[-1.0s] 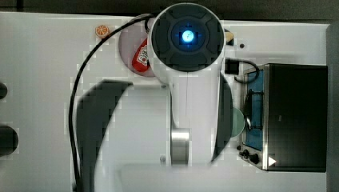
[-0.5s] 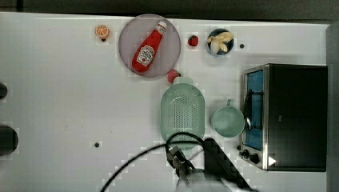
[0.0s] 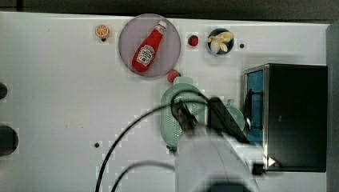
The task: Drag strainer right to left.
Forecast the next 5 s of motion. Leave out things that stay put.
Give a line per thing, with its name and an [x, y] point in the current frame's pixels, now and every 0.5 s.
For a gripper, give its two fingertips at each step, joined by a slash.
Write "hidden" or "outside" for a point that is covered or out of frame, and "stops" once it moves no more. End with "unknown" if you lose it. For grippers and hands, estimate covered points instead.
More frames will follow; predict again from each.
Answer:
green oval strainer: [183, 114] [183, 113] [181, 112] [179, 111] [175, 110] [162, 111] [144, 112] [129, 111] [117, 108] [100, 108] [83, 109]
gripper: [203, 141]/[183, 111] [190, 132]/[182, 109] [181, 124]/[178, 101] [171, 130]/[168, 109] [160, 126]/[159, 105] [148, 126]/[147, 105] [125, 125]/[125, 104] [115, 127]/[116, 106] [102, 120]/[104, 99] [85, 121]/[86, 100] [63, 122]/[65, 100]

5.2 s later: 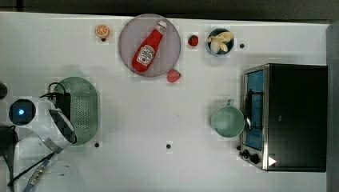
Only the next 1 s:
gripper: [62, 124]/[62, 103] [70, 130]/[68, 107] [83, 119]/[73, 91]

